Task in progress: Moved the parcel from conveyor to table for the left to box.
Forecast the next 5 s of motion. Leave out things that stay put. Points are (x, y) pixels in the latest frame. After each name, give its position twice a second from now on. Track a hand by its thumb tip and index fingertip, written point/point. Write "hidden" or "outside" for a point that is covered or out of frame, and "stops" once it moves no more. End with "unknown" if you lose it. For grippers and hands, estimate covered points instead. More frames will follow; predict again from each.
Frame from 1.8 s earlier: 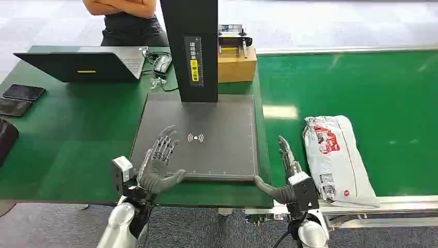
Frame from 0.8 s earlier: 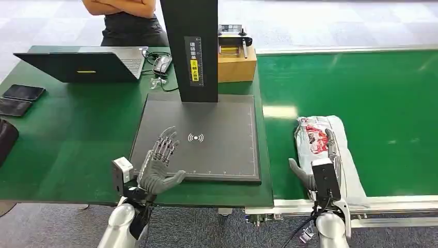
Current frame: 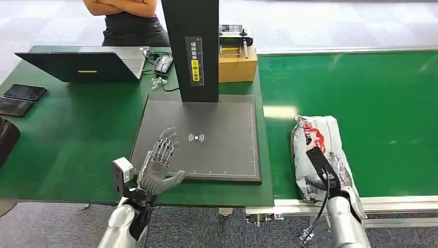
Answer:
white plastic parcel with red print: (323, 160) (320, 159) (316, 158) (312, 158) (312, 139) (319, 118) (302, 112) (272, 115) (237, 118) (198, 124) (191, 133)
left robot hand: (184, 172)/(179, 143) (181, 173)/(175, 145) (178, 176)/(172, 148) (177, 177)/(170, 149) (176, 176)/(169, 147) (175, 175)/(168, 145) (176, 174)/(170, 143) (175, 172)/(170, 140) (176, 168)/(171, 136) (179, 164)/(175, 132) (181, 164)/(178, 134)
right robot hand: (306, 178)/(330, 153) (305, 176)/(326, 152) (307, 174)/(322, 154) (305, 172)/(317, 155) (304, 159)/(318, 142) (310, 146)/(325, 126) (299, 142)/(308, 119) (280, 139)/(277, 116) (253, 136)/(240, 116) (219, 137)/(200, 120) (212, 145)/(194, 129)

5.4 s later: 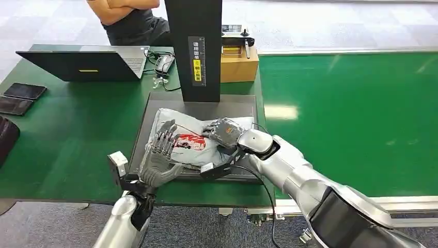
left robot hand: (182, 165)/(179, 136) (181, 165)/(178, 136) (180, 164)/(177, 136) (175, 168)/(171, 139) (171, 171)/(166, 141) (172, 171)/(166, 138) (182, 171)/(174, 130) (200, 168)/(188, 117) (201, 164)/(196, 119) (202, 159)/(204, 120) (202, 157)/(208, 123)
right robot hand: (219, 148)/(202, 134) (210, 148)/(195, 123) (201, 148)/(188, 112) (211, 154)/(218, 111) (229, 161)/(253, 116) (246, 166)/(275, 124) (250, 170)/(279, 127) (247, 173)/(273, 129) (245, 174)/(271, 129) (244, 174)/(268, 129) (243, 174)/(267, 130)

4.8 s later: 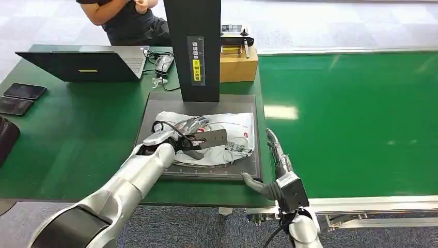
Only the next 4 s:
white plastic parcel with red print: (204, 138) (204, 143) (205, 146) (173, 128) (122, 119) (81, 123) (69, 127) stops
left robot hand: (203, 157)/(209, 121) (201, 157)/(206, 127) (199, 158)/(206, 134) (172, 140)/(171, 117) (127, 130)/(119, 109) (89, 128)/(79, 112) (75, 126)/(47, 102) (86, 121)/(54, 90) (105, 117)/(76, 86)
right robot hand: (243, 174)/(267, 129) (243, 174)/(267, 130) (244, 173)/(268, 131) (246, 176)/(270, 133) (247, 179)/(271, 136) (247, 179)/(272, 137) (248, 178)/(274, 136) (252, 174)/(279, 133) (257, 172)/(286, 131)

